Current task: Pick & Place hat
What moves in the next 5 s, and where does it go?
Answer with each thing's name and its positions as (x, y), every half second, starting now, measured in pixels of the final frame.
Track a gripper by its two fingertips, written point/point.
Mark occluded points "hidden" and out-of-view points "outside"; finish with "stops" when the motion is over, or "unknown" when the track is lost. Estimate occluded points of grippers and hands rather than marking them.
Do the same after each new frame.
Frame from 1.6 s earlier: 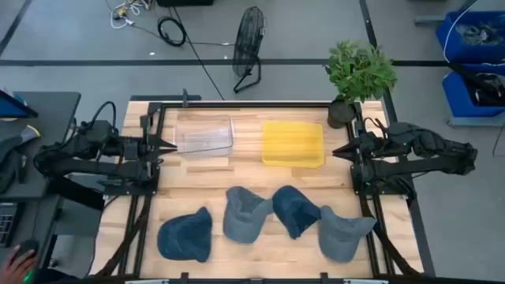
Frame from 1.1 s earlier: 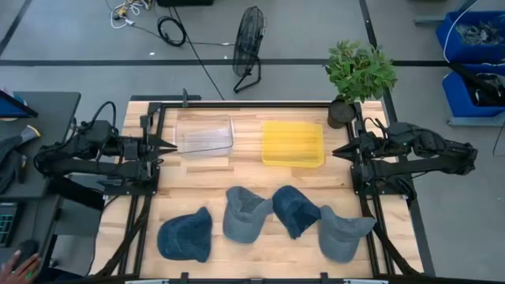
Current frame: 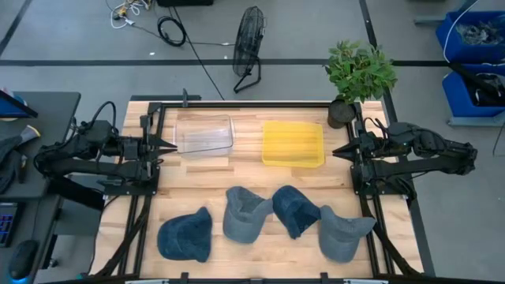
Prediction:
robot's left gripper: (178, 147)/(178, 150) (178, 147)/(178, 150) (178, 147)/(178, 150) (178, 147)/(178, 150) (178, 147)/(178, 150) (177, 146)/(177, 149) (177, 146)/(177, 149) (176, 145)/(176, 148) (180, 143)/(180, 145) (195, 143)/(195, 145) (205, 132)/(208, 138)

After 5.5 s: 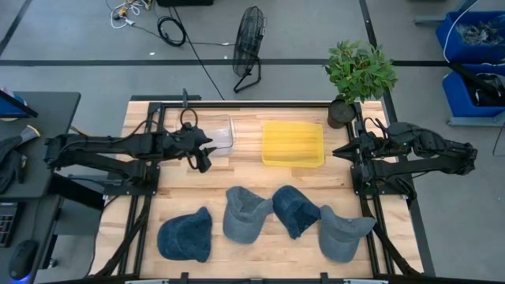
robot's left gripper: (213, 140)/(216, 147) (213, 138)/(217, 146) (212, 139)/(215, 146) (212, 139)/(216, 146) (212, 139)/(216, 146) (212, 139)/(216, 146) (212, 139)/(216, 146) (213, 138)/(217, 146) (216, 150)/(218, 158) (204, 196)/(205, 201) (194, 213)/(197, 223)
robot's right gripper: (332, 155)/(332, 152) (332, 155)/(332, 152) (332, 155)/(332, 152) (332, 154)/(332, 152) (332, 157)/(331, 155) (331, 155)/(331, 153) (306, 158)/(306, 156) (278, 166)/(278, 164) (271, 164)/(272, 162) (271, 160)/(272, 152) (270, 161)/(272, 151)

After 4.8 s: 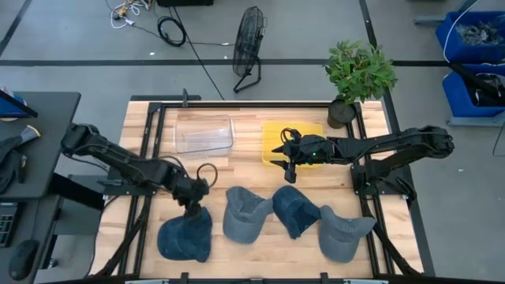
dark blue cap: (185, 236) (185, 236) (182, 235) (190, 199) (197, 163) (204, 126) (206, 131) stops
robot's left gripper: (198, 207)/(200, 215) (192, 214)/(196, 224) (193, 214)/(193, 215) (210, 137)/(211, 138) (213, 105)/(214, 106) (210, 108)/(211, 109) (210, 114)/(211, 116) (209, 116)/(212, 122) (200, 120)/(203, 129) (189, 115)/(193, 123) (215, 151)/(217, 158)
robot's right gripper: (270, 161)/(272, 151) (270, 161)/(272, 151) (270, 161)/(272, 151) (270, 161)/(272, 151) (270, 161)/(272, 152) (271, 161)/(272, 152) (271, 162)/(273, 152) (271, 162)/(273, 152) (271, 161)/(272, 152) (271, 164)/(272, 155) (284, 191)/(282, 182)

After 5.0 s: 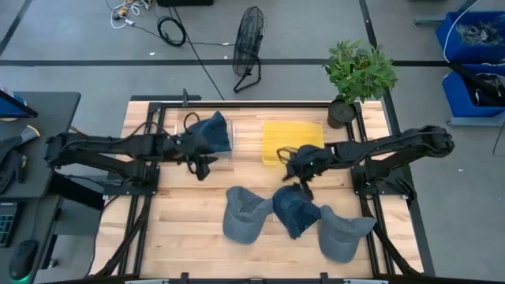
dark blue cap: (295, 211) (293, 212) (290, 212) (280, 205) (272, 201) (257, 198) (253, 178) (253, 168) (257, 173) (255, 166) (253, 159)
gray cap: (245, 214) (243, 215) (240, 216) (233, 220) stops
gray cap: (342, 234) (342, 234) (341, 232) (332, 225) (326, 218) (323, 217) stops
robot's left gripper: (215, 151)/(217, 158) (215, 152)/(218, 158) (215, 152)/(218, 158) (217, 151)/(220, 157) (220, 151)/(222, 156) (220, 151)/(222, 156) (225, 153)/(227, 158) (238, 157)/(239, 162) stops
robot's right gripper: (284, 191)/(282, 182) (305, 207)/(304, 198) (297, 206)/(297, 204) (291, 195)/(291, 194) (287, 192)/(287, 192) (265, 199)/(265, 199) (266, 169)/(266, 169) (264, 159)/(264, 159) (268, 164)/(268, 164) (264, 158)/(264, 158) (261, 152)/(262, 151)

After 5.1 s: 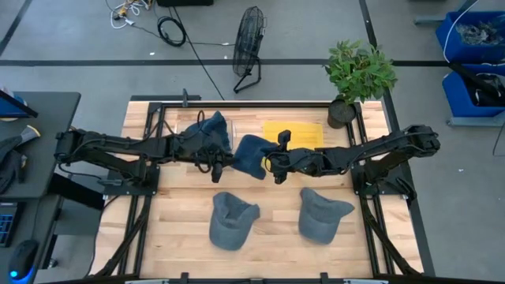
dark blue cap: (207, 134) (207, 134) (207, 134) (208, 134) (209, 134) (214, 134) (223, 132) (224, 132) (226, 131) stops
dark blue cap: (254, 155) (248, 149) (223, 131) (220, 132) (216, 133) (219, 133) (225, 131) (227, 129) (229, 128) stops
clear plastic container: (204, 137) (204, 137) (205, 137) (205, 138) (206, 138) (213, 138) (222, 136) (224, 135) (225, 134) stops
robot's left gripper: (239, 159)/(239, 159) (237, 153)/(237, 154) (206, 131)/(206, 132) (173, 133)/(174, 133) (192, 135)/(192, 135) (207, 139)/(208, 140) (204, 140)/(206, 142) (213, 132)/(215, 135) (212, 128)/(212, 128) (223, 131)/(223, 131) (218, 136)/(222, 139)

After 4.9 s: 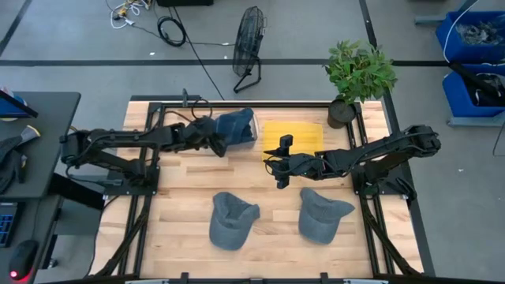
gray cap: (322, 215) (322, 215) (322, 215) (322, 215) (322, 215) (322, 215) (322, 215) (321, 216) (314, 209) (307, 163) (297, 136)
robot's left gripper: (222, 135)/(225, 137) (207, 140)/(212, 145) (215, 127)/(215, 127) (211, 139)/(211, 139) (207, 129)/(207, 129) (209, 140)/(209, 140) (210, 138)/(212, 143) stops
robot's right gripper: (264, 160)/(264, 152) (264, 160)/(264, 152) (264, 160)/(264, 152) (264, 160)/(264, 152) (263, 164)/(264, 156) (266, 187)/(265, 178) (313, 207)/(314, 199) (327, 210)/(330, 202) (316, 211)/(316, 211) (309, 146)/(309, 146) (307, 137)/(307, 137)

